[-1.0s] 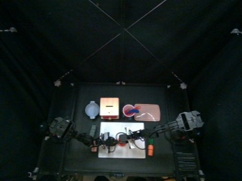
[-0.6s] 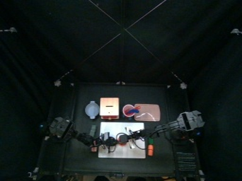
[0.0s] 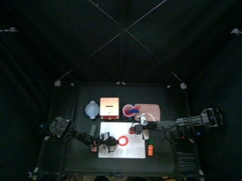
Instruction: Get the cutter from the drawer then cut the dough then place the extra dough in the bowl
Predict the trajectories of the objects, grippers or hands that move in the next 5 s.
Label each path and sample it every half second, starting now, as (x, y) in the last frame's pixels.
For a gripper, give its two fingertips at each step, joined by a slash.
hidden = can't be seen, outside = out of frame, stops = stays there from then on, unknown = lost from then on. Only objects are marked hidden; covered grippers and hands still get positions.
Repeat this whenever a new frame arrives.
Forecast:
red dough ring: (123, 141) (123, 139) (123, 139) (121, 139) (121, 139) (121, 139) (121, 139) (121, 139) (121, 137) (118, 126) (103, 110)
left gripper: (119, 141)/(119, 142) (119, 136)/(119, 138) (120, 136)/(119, 138) (121, 132)/(121, 137) (122, 132)/(122, 137) (119, 134)/(118, 139) (118, 135)/(118, 138) (118, 136)/(118, 137) (118, 133)/(118, 135) (118, 122)/(117, 124) (103, 107)/(103, 108)
right gripper: (132, 129)/(132, 131) (135, 131)/(136, 133) (135, 131)/(135, 134) (135, 131)/(135, 134) (135, 131)/(135, 134) (135, 131)/(135, 134) (135, 131)/(135, 134) (135, 131)/(135, 134) (135, 131)/(135, 134) (131, 127)/(131, 134) (122, 123)/(122, 131)

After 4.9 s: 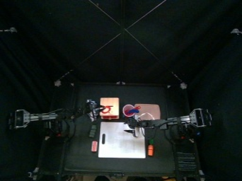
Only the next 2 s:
red dough ring: (105, 110) (95, 110) (91, 110) stops
left gripper: (105, 107)/(105, 108) (95, 107)/(95, 109) (87, 104)/(92, 109) (87, 101)/(93, 108) (88, 100)/(94, 107)
right gripper: (124, 123)/(124, 131) (118, 123)/(118, 130) (116, 123)/(116, 130) stops

